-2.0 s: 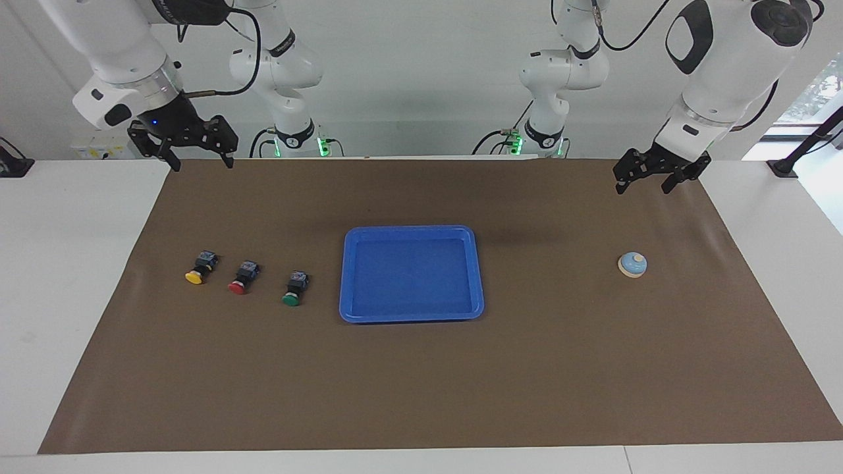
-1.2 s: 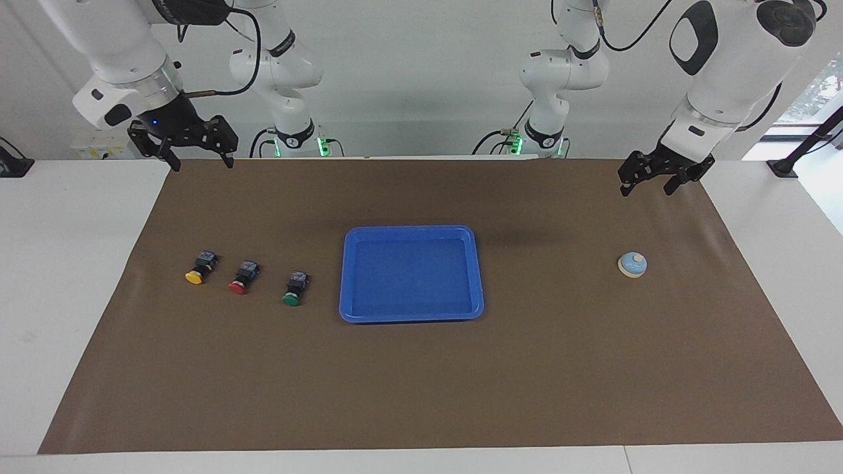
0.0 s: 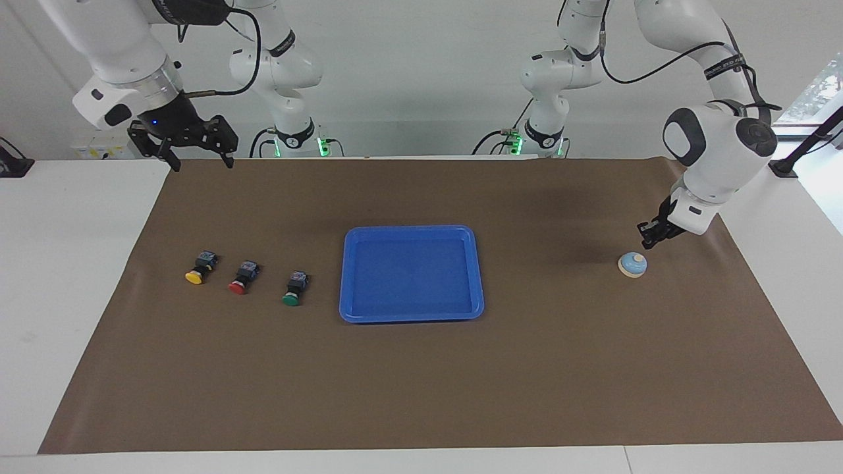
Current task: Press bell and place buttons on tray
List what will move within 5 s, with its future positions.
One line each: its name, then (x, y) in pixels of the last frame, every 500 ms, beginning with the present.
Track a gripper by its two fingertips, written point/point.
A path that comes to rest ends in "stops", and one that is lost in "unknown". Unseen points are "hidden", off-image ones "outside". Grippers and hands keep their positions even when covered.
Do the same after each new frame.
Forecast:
robot's left gripper: (649, 245)/(649, 245) (641, 254)/(641, 254) (642, 256)/(642, 256) (650, 230)/(676, 226) (620, 194)/(660, 191) (627, 181)/(668, 177) stops
robot's right gripper: (179, 167)/(229, 164) (179, 167)/(229, 164) (179, 167)/(229, 164) (179, 167)/(229, 164) (180, 167)/(229, 164) (206, 179)/(253, 176) (277, 218)/(316, 219) (281, 265)/(317, 266) (278, 282)/(313, 284) (283, 285)/(311, 286) (290, 279)/(306, 280)

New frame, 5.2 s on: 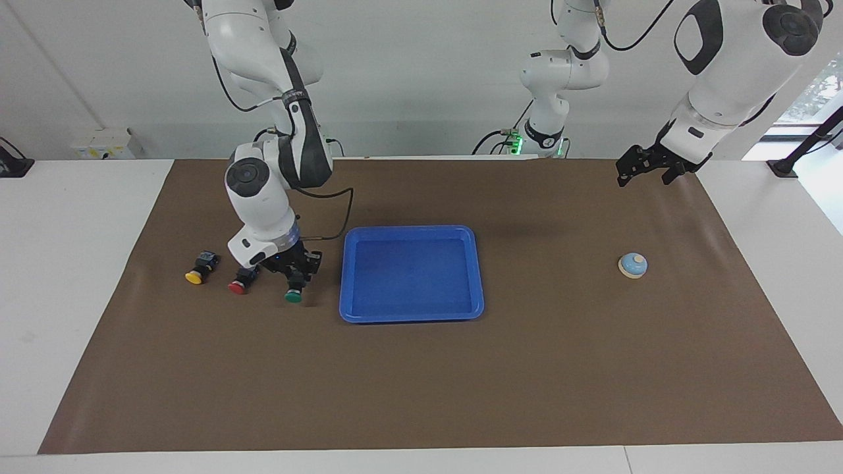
green push button: (295, 286) (354, 268) (368, 267) stops
red push button: (244, 276) (244, 276) (244, 276) (244, 276) (244, 276) (244, 276) (244, 276) (244, 276) (245, 276) (274, 271) (346, 259)
robot's right gripper: (292, 277)/(308, 278) (349, 259)/(365, 259) (359, 263)/(374, 264) (362, 262)/(377, 263) (337, 252)/(373, 257) (250, 258)/(288, 263) (225, 267)/(260, 273) (228, 268)/(261, 274) (239, 273)/(255, 276) (261, 268)/(276, 270) (351, 251)/(367, 252)

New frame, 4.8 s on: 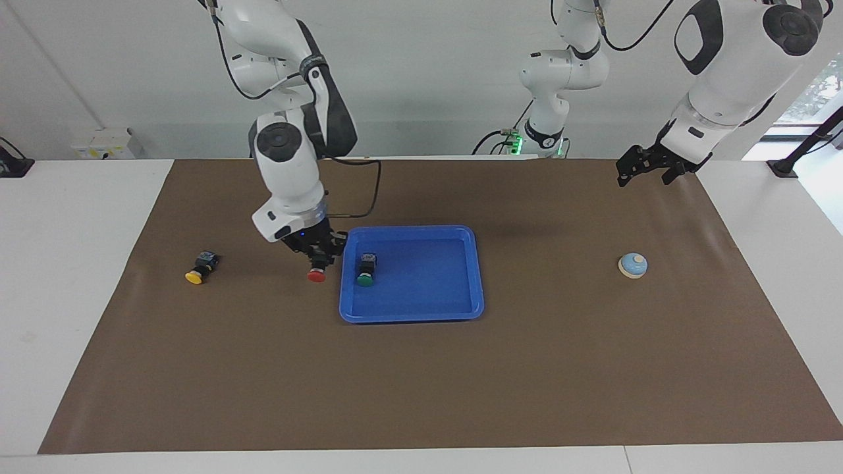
red push button: (319, 265) (401, 249) (404, 260) stops
yellow push button: (202, 267) (202, 267) (202, 267) (202, 267) (202, 267) (202, 267) (202, 267) (205, 267) (211, 267) (280, 266) (385, 254)
robot's right gripper: (318, 259)/(334, 260) (398, 245)/(413, 247) (397, 258)/(412, 259) (383, 255)/(410, 261) (288, 257)/(325, 265) (187, 267)/(225, 268) (179, 265)/(213, 268) (191, 265)/(222, 267) (206, 264)/(222, 265) (261, 263)/(278, 264) (386, 247)/(404, 248)

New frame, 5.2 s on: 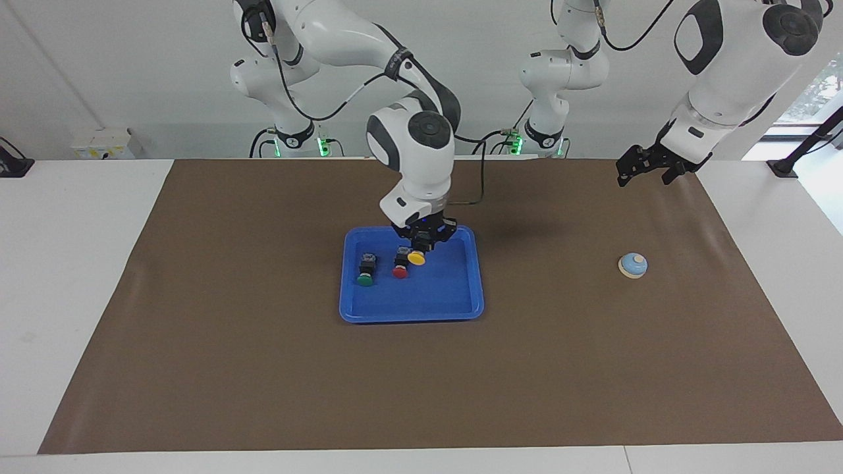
yellow push button: (420, 249) (436, 263) stops
robot's left gripper: (624, 182)/(665, 179) (624, 182)/(665, 179) (624, 182)/(665, 179) (624, 182)/(665, 179) (624, 182)/(665, 179) (624, 182)/(665, 179) (624, 182)/(665, 179) (626, 184)/(667, 181) (661, 206)/(674, 204) (663, 242)/(663, 242) (643, 258)/(644, 258)
robot's right gripper: (413, 246)/(430, 248) (431, 262)/(447, 263) (433, 262)/(448, 263) (413, 255)/(449, 259) (294, 261)/(336, 263) (226, 217)/(271, 214) (209, 183)/(255, 180) (199, 178)/(246, 174) stops

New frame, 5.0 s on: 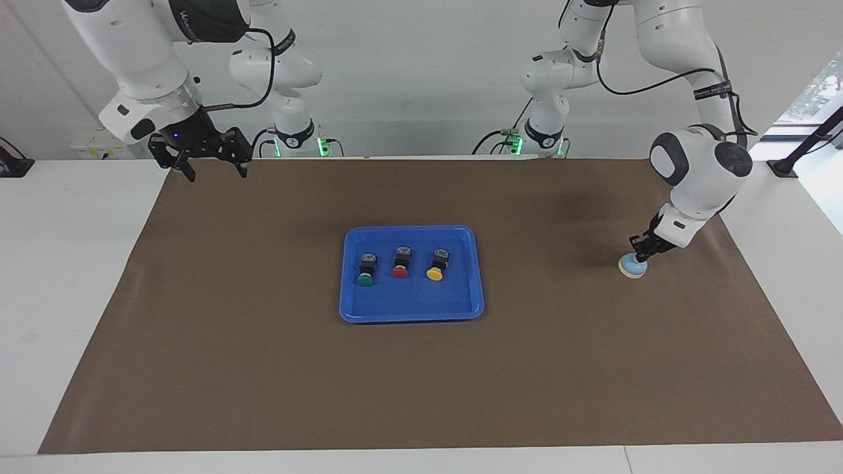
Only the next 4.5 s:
robot's left gripper: (643, 258)/(644, 258) (641, 256)/(658, 254) (642, 207)/(682, 206) (631, 193)/(672, 194) (630, 183)/(671, 184) stops

